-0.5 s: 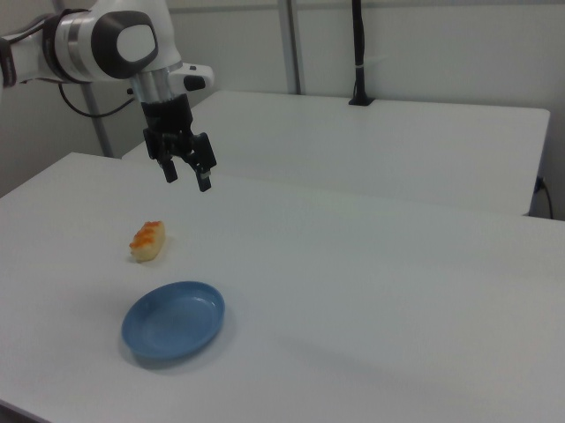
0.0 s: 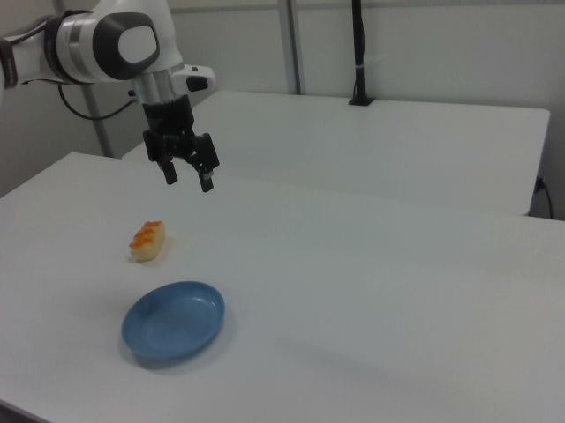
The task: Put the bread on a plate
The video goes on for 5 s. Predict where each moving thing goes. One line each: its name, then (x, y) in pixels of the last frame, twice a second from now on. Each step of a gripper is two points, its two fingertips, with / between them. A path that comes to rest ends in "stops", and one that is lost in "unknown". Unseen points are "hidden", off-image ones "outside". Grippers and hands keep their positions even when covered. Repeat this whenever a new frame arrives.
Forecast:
bread roll with orange top: (147, 241) (147, 241) (147, 241) (147, 241) (147, 241) (151, 232) (155, 239) (159, 259) (164, 279) (163, 294) (162, 308)
gripper: (207, 191)/(174, 185) (202, 187)/(169, 181) (181, 199)/(148, 195) (167, 228)/(134, 225) (161, 247)/(129, 246) (154, 249)/(142, 249) (153, 216)/(146, 217) (156, 243)/(148, 244) (162, 288)/(154, 289) (185, 301)/(149, 302) (190, 240)/(152, 238)

